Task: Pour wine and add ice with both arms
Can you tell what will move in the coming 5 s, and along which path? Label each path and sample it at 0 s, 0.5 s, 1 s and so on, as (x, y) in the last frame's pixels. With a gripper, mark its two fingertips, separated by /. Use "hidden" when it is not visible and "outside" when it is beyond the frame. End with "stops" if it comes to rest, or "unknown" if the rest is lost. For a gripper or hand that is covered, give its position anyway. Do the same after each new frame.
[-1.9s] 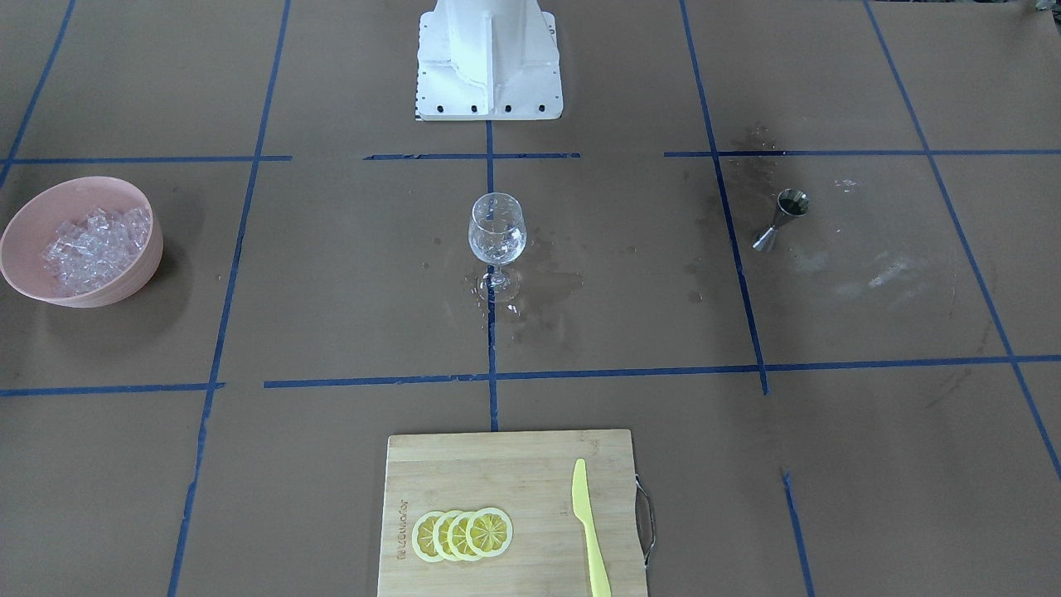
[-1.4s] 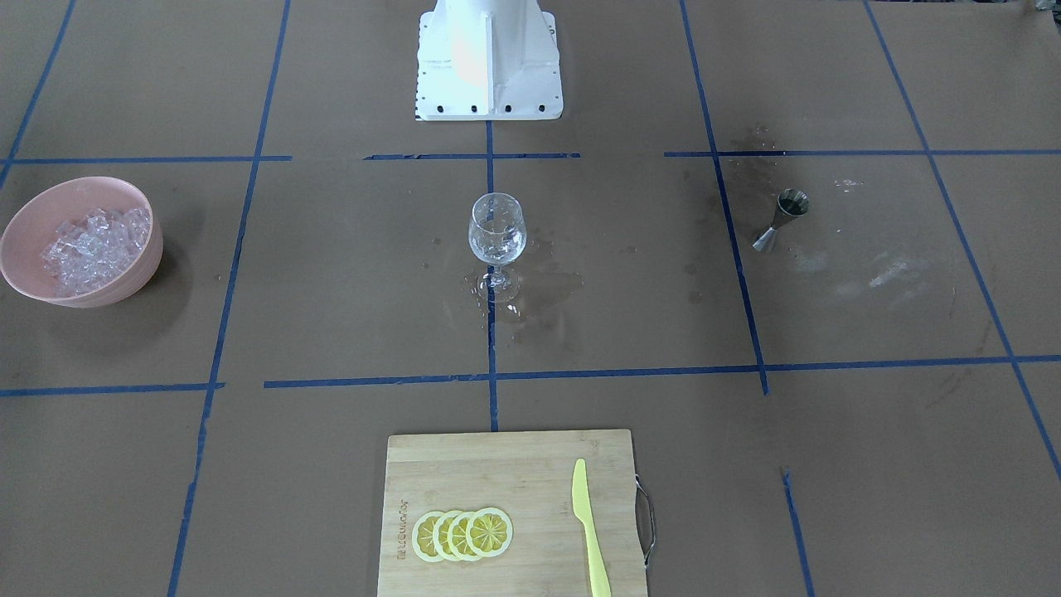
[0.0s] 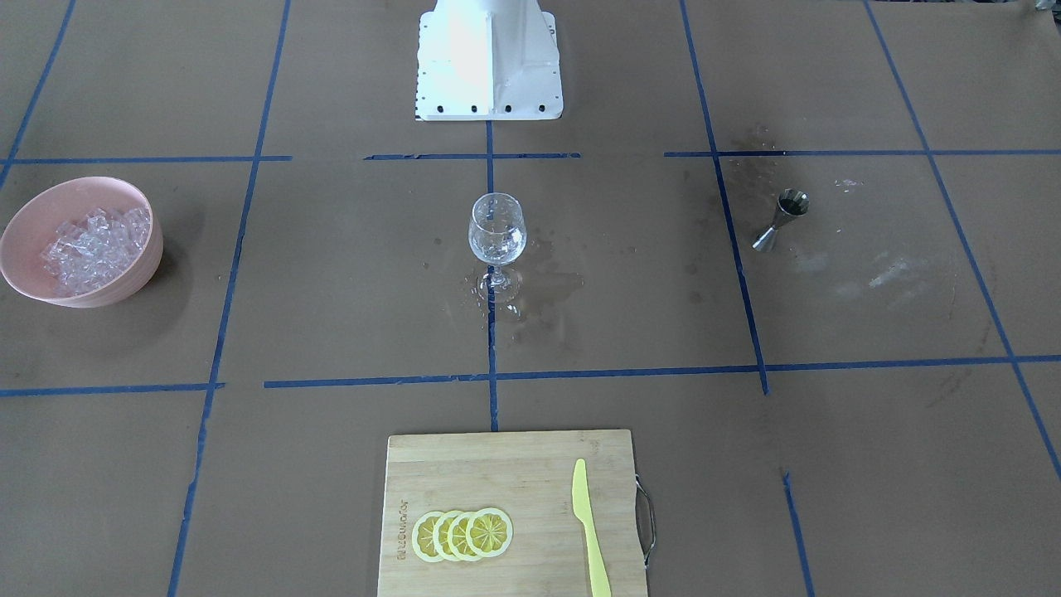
robot's left gripper: outside outside outside/(993, 235) (1021, 227)/(947, 215) (960, 219)/(894, 214) (915, 203)/(857, 203) (873, 192)/(817, 188) (841, 185)/(786, 179) (822, 185)/(767, 179) (812, 191)/(757, 185) (798, 194)/(743, 188)

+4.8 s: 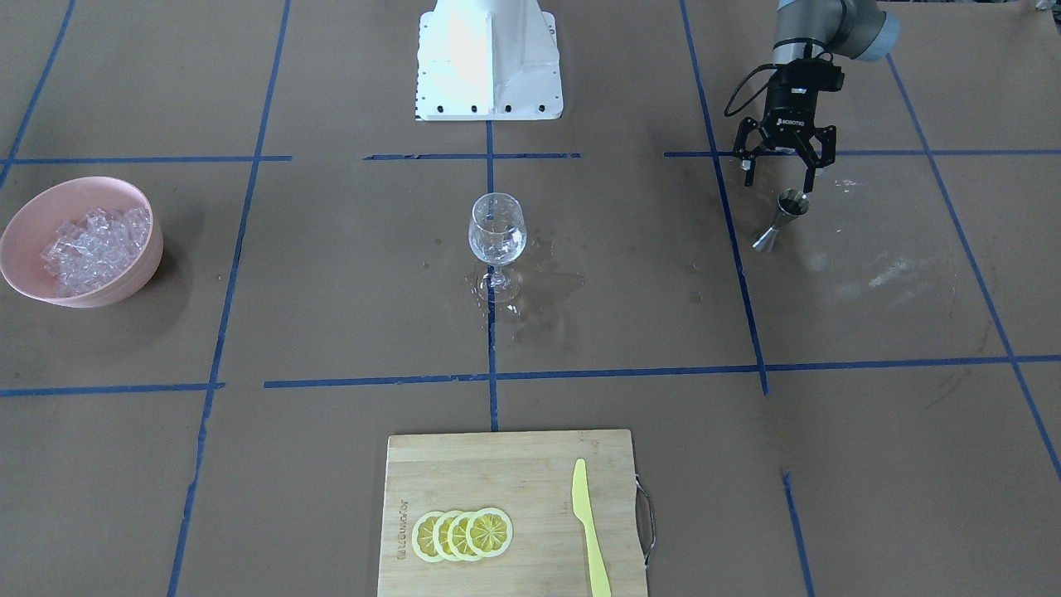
steel jigger: (782, 217) (782, 217) (782, 217) (782, 217) (782, 217) (779, 217) (768, 211) (750, 200) (733, 189) (647, 185) (608, 193)
robot's left gripper: (805, 192)/(750, 187) (792, 196)/(738, 191) (792, 205)/(737, 201) (804, 219)/(749, 217) (805, 229)/(750, 228) (796, 235)/(756, 235) (777, 238)/(765, 238) (775, 231)/(762, 230) (722, 215)/(708, 213) (628, 208)/(614, 204) (604, 225)/(591, 220)

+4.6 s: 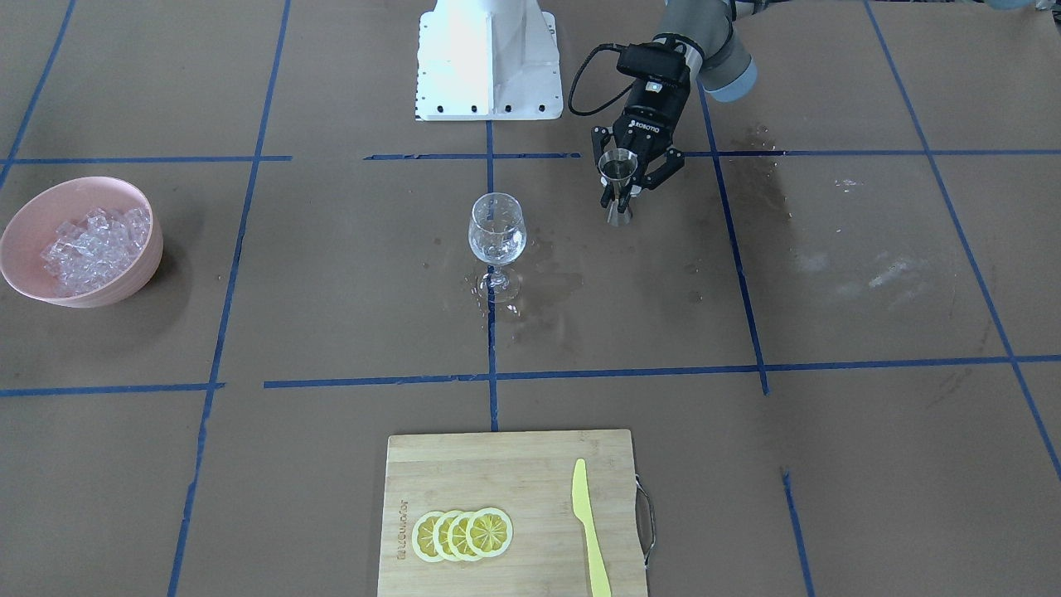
steel jigger: (618, 184) (604, 197) (589, 210) (577, 219) (572, 219) (566, 219) (560, 218) (554, 217) (551, 216) stops
robot's left gripper: (618, 211)/(605, 207) (591, 229)/(579, 223) (571, 235)/(561, 229) (578, 246)/(569, 240) (571, 244)/(563, 239) (564, 246)/(557, 240) (560, 245)/(553, 240) (554, 245)/(548, 240) (554, 247)/(550, 243) (552, 244)/(549, 242) (543, 236)/(542, 235)

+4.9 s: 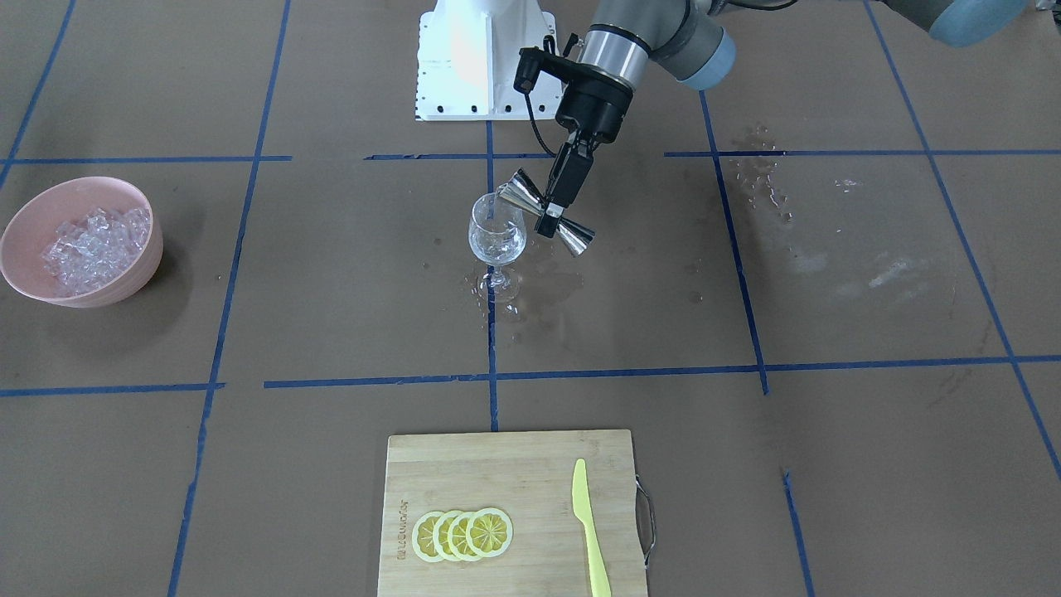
steel jigger: (545, 212) (544, 211) (544, 210) (544, 208) (544, 207) (623, 209) (710, 210) (757, 211) (784, 205) (802, 196) (802, 193)
robot's left gripper: (544, 237)/(543, 236) (543, 236)/(544, 236) (539, 238)/(541, 238) (546, 241)/(549, 243) (543, 235)/(544, 236) (606, 238)/(598, 238) (715, 237)/(701, 234) (762, 242)/(748, 239) (779, 229)/(766, 227) (802, 220)/(790, 219) (804, 215)/(792, 213)

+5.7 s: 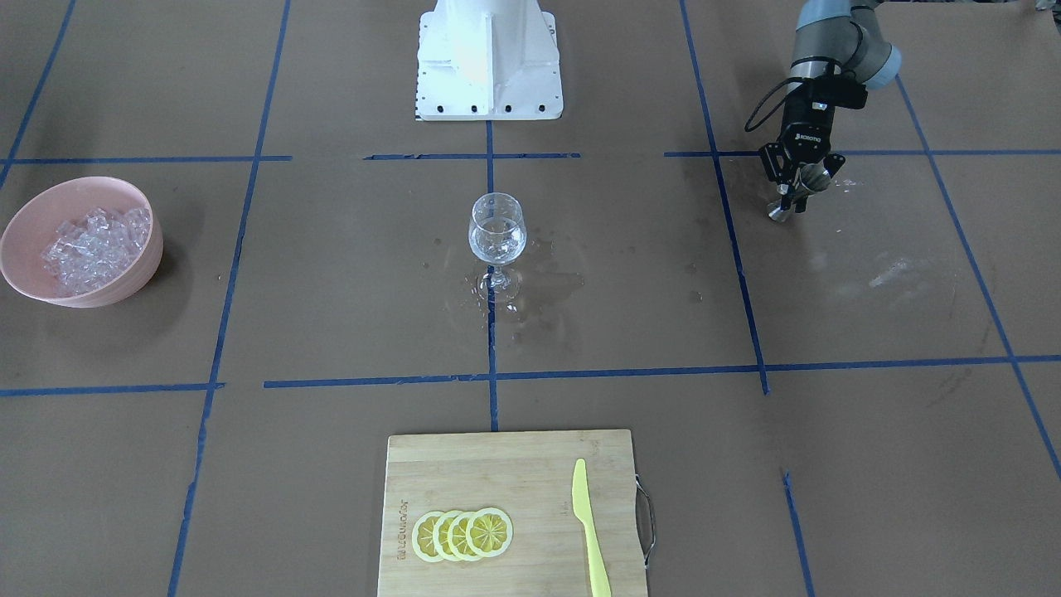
robot's left gripper: (799, 213)/(787, 211) (801, 213)/(789, 211) (801, 213)/(786, 211) (801, 212)/(780, 209) (805, 207)/(773, 201) (818, 195)/(774, 183) (828, 183)/(778, 168) (874, 174)/(821, 159) (926, 174)/(868, 161) (953, 174)/(893, 159) (954, 197)/(894, 177)

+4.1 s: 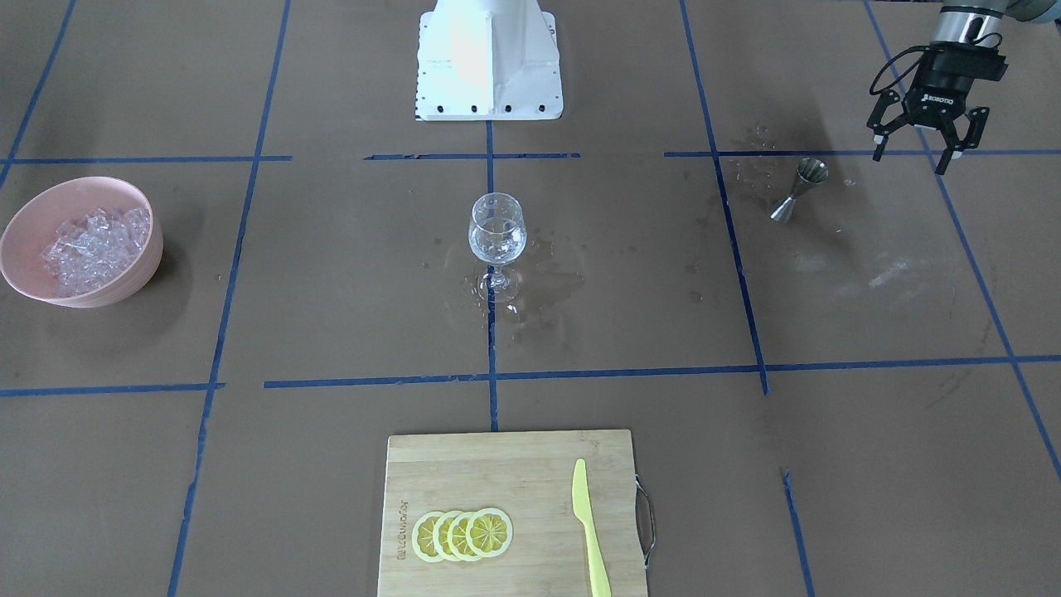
robot's left gripper: (935, 174)/(876, 162) (953, 176)/(893, 160) (956, 204)/(895, 183) (974, 234)/(911, 213) (1042, 255)/(973, 236) outside/(1009, 250) outside/(1019, 249) outside/(1003, 239) (1055, 247)/(989, 227) stops
robot's right gripper: outside outside outside outside outside outside outside outside (49, 230)/outside (95, 236)/(31, 239) (112, 239)/(51, 240)

